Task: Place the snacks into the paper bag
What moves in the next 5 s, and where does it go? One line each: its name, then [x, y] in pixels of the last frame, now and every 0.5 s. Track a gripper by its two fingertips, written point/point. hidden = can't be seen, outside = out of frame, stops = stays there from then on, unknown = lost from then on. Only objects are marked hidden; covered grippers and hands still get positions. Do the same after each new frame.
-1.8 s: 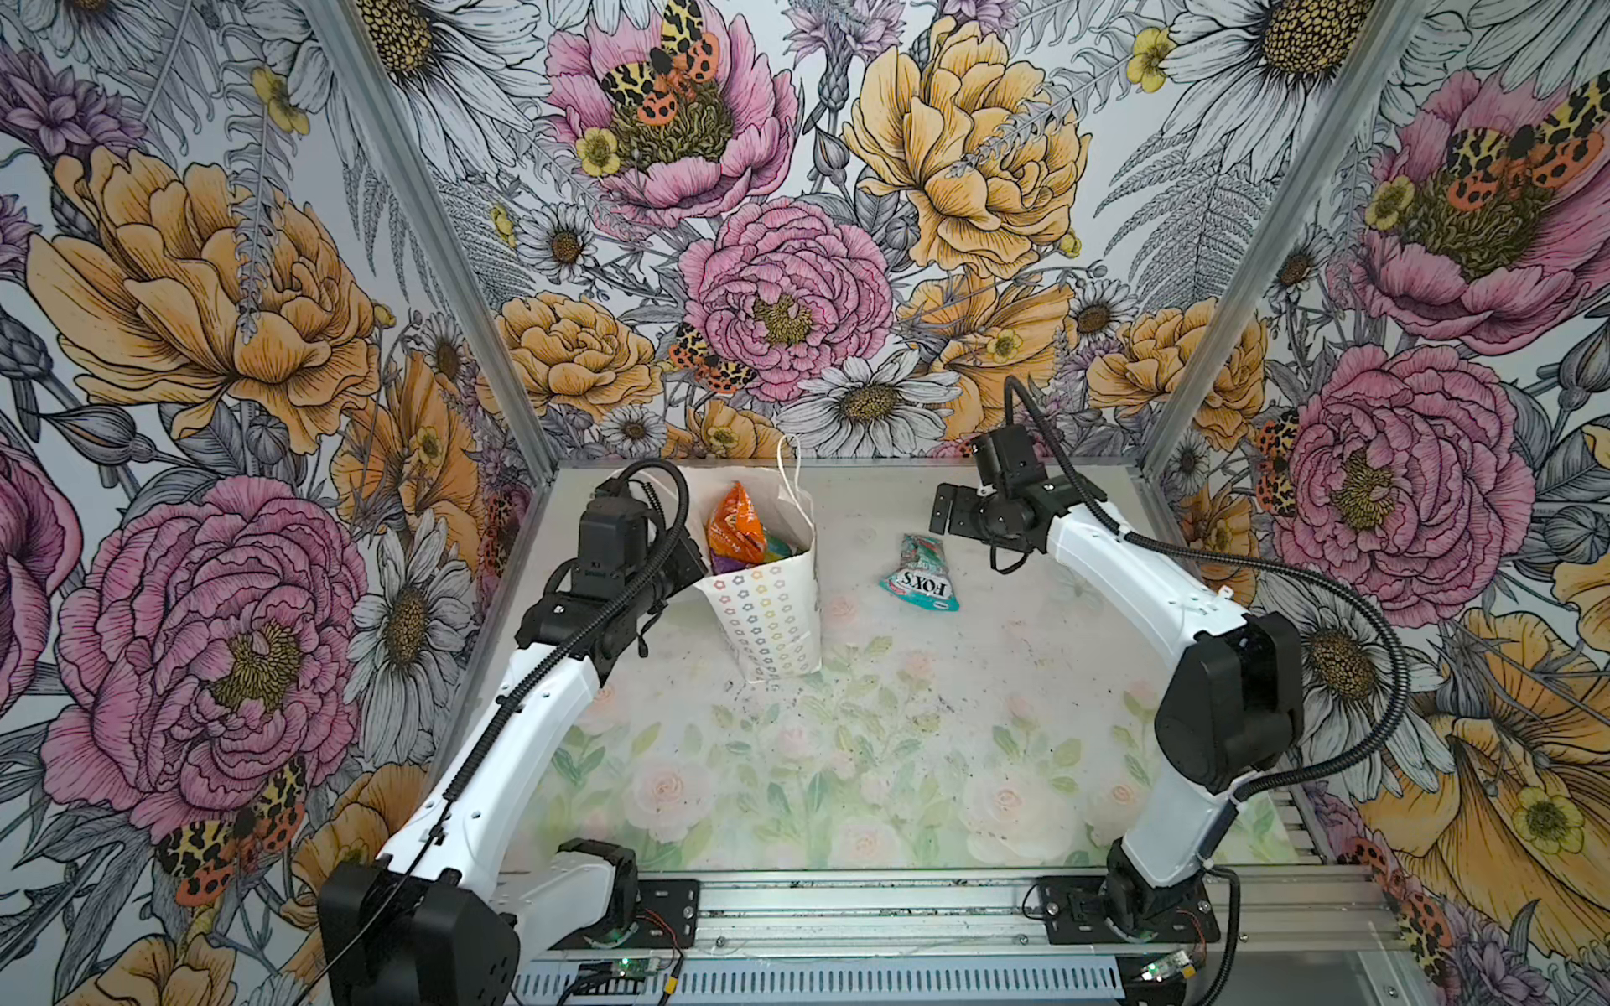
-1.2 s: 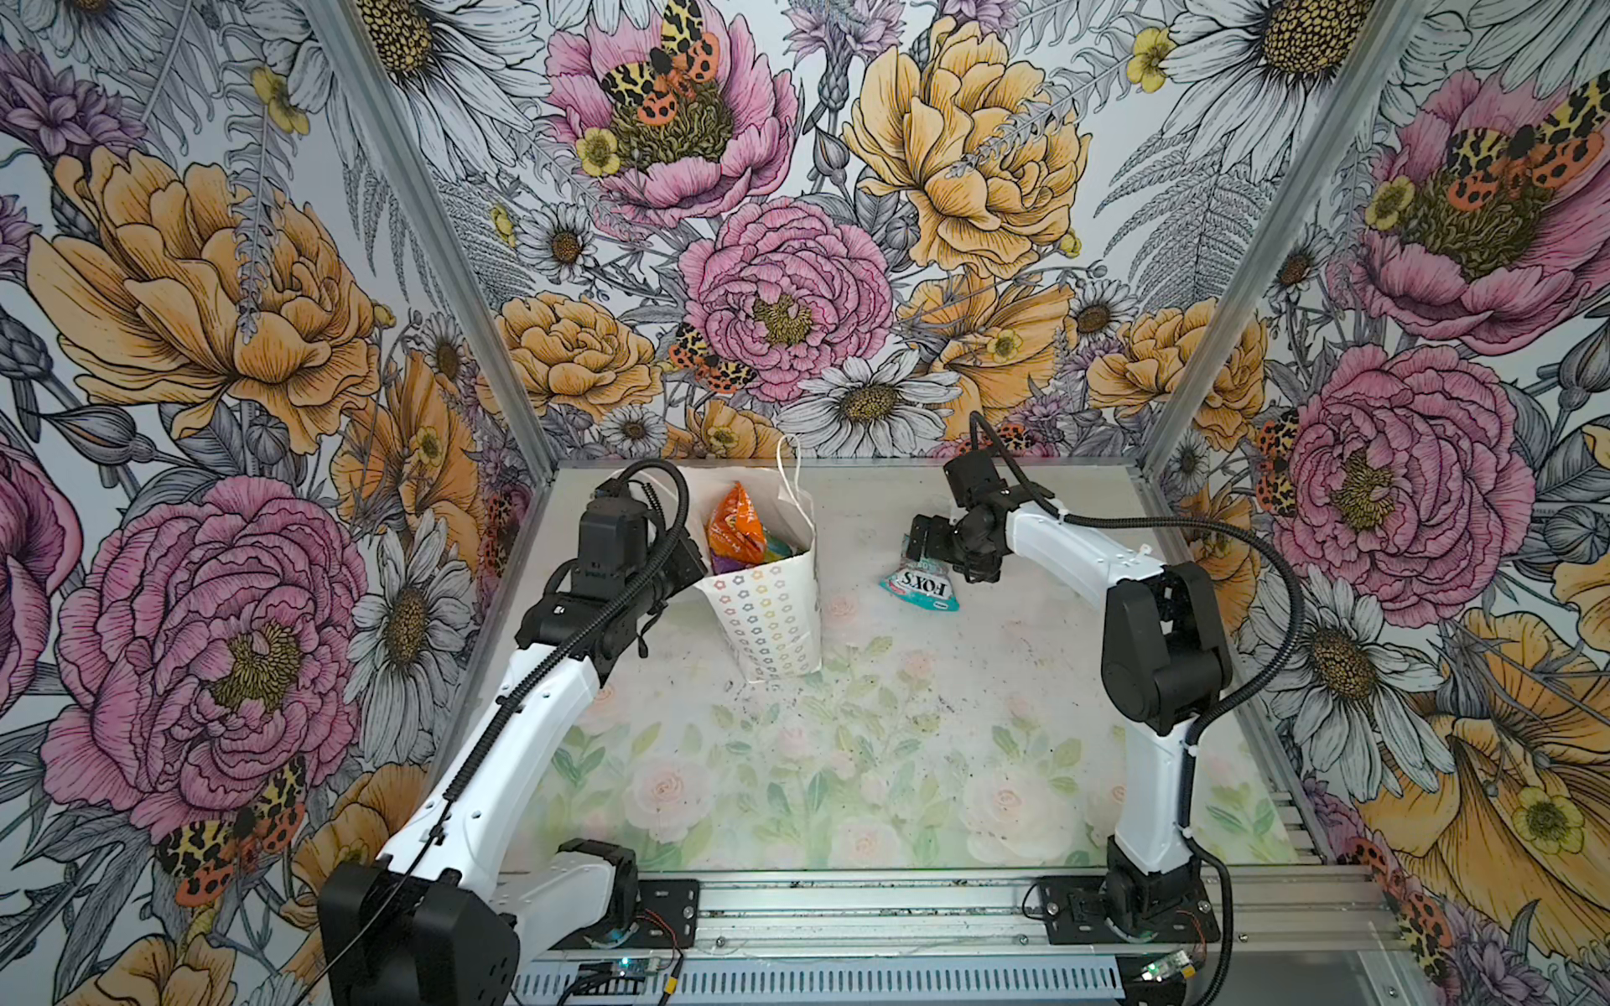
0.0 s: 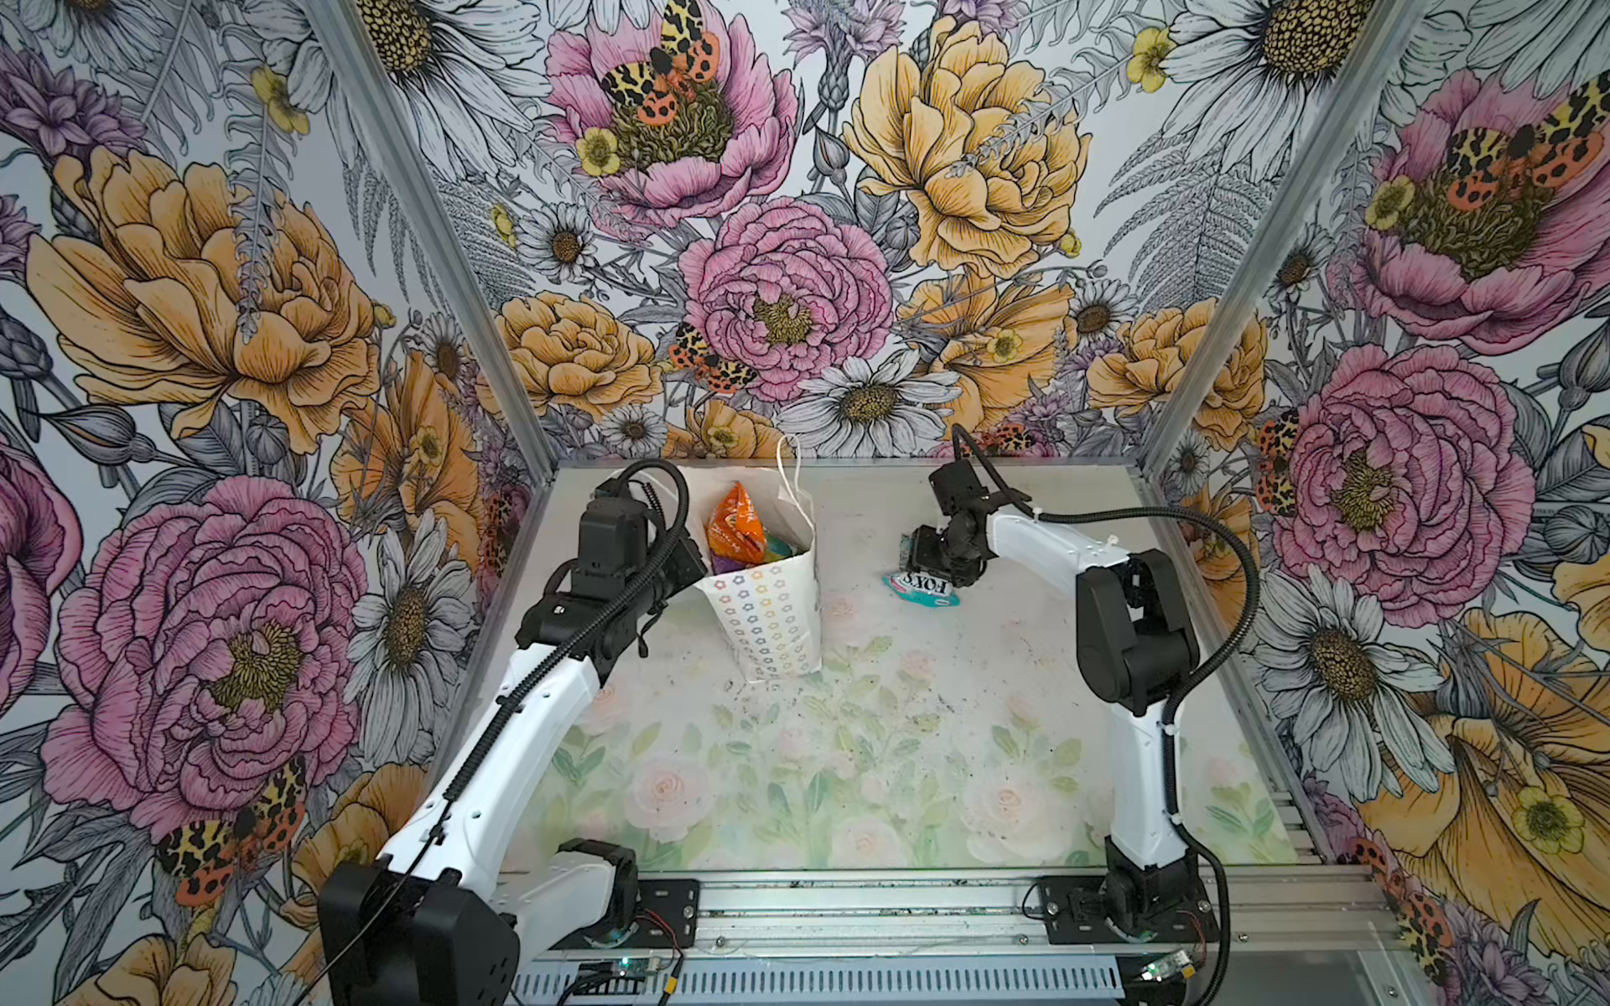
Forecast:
teal candy packet: [921, 573] [923, 565] [916, 523] [888, 463] [824, 432] [729, 449] [715, 451] [731, 466] [737, 484] [745, 508] [777, 527]
robot's right gripper: [909, 567]/[941, 576] [918, 564]/[932, 568] [916, 528]/[928, 530] [898, 461]/[908, 462] [828, 444]/[838, 440] [721, 473]/[731, 467] [721, 460]/[731, 455] [738, 474]/[747, 472] [741, 489]/[751, 487] [751, 505]/[772, 499] [744, 496]/[775, 488]

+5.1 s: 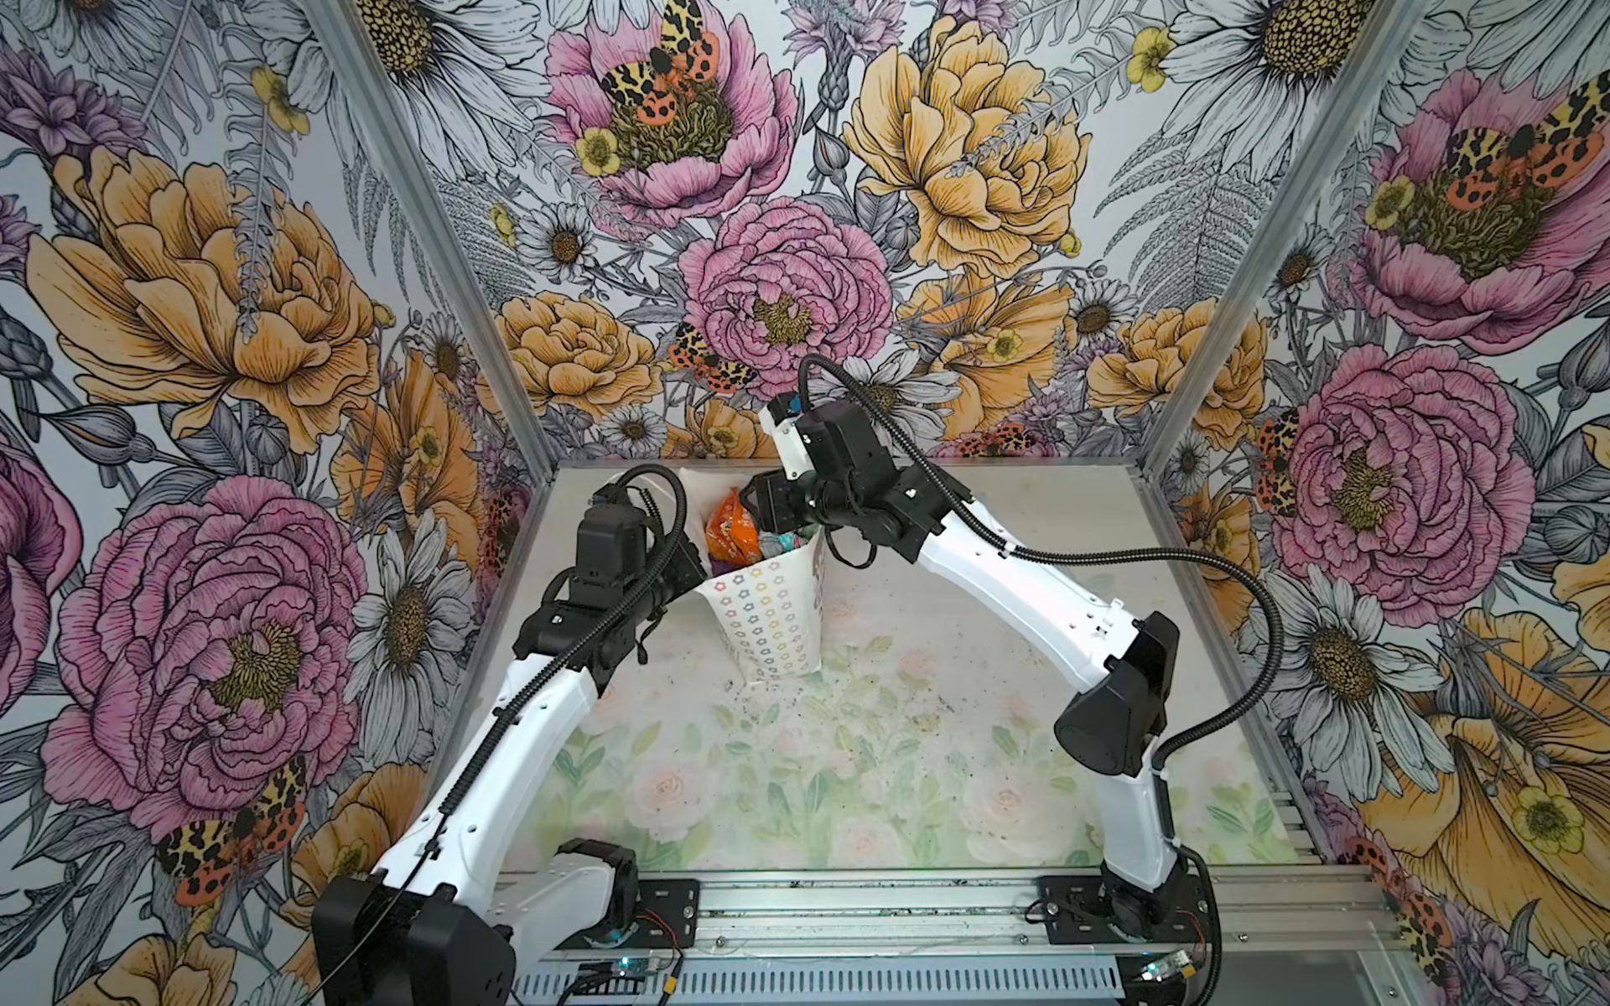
robot's left gripper: [694, 550]/[694, 550] [683, 555]/[706, 540] [674, 540]/[717, 518] [645, 524]/[706, 507] [591, 516]/[668, 504] [566, 546]/[648, 535] [566, 573]/[639, 556] [582, 573]/[648, 556] [613, 564]/[677, 553] [663, 563]/[726, 560] [652, 555]/[717, 555]
robot's right gripper: [744, 495]/[774, 487] [740, 496]/[770, 488] [745, 493]/[775, 483] [792, 474]/[830, 456] [928, 469]/[981, 454] [1049, 515]/[1103, 513] [1038, 578]/[1091, 577] [1055, 570]/[1107, 574] [1065, 581]/[1121, 591] stops

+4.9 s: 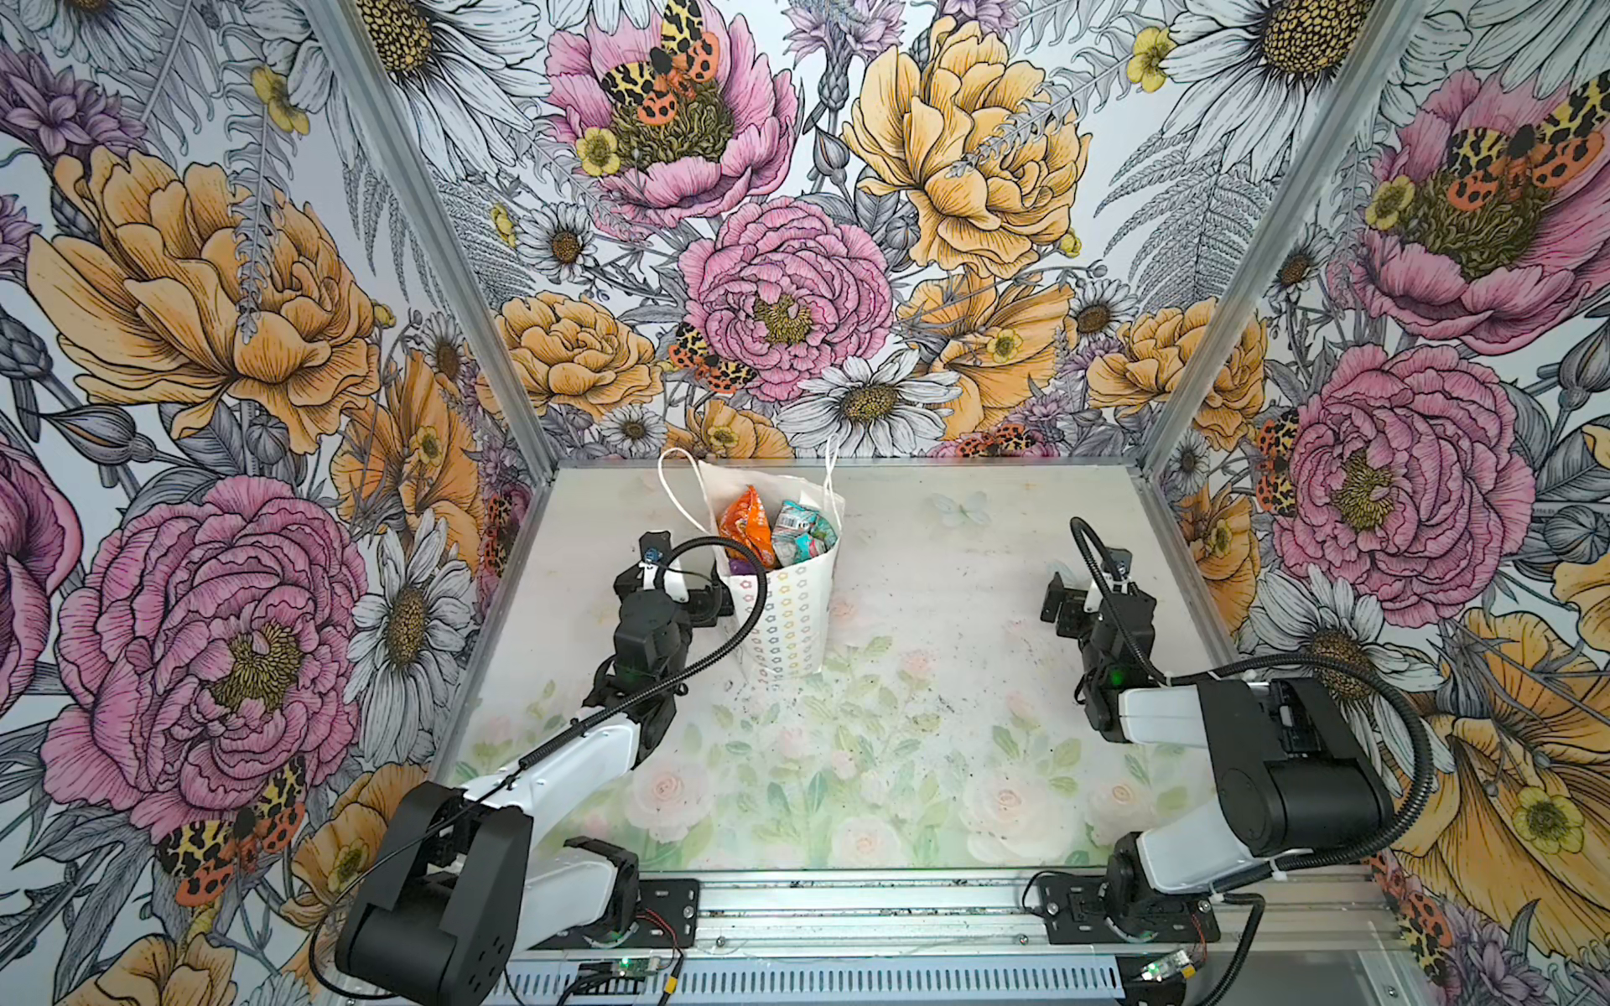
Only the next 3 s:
robot's left gripper: [656, 557]/[721, 555] [594, 568]/[663, 559] [572, 583]/[642, 573] [579, 595]/[643, 583] [607, 598]/[669, 591] [601, 579]/[662, 571] [602, 581]/[664, 572]

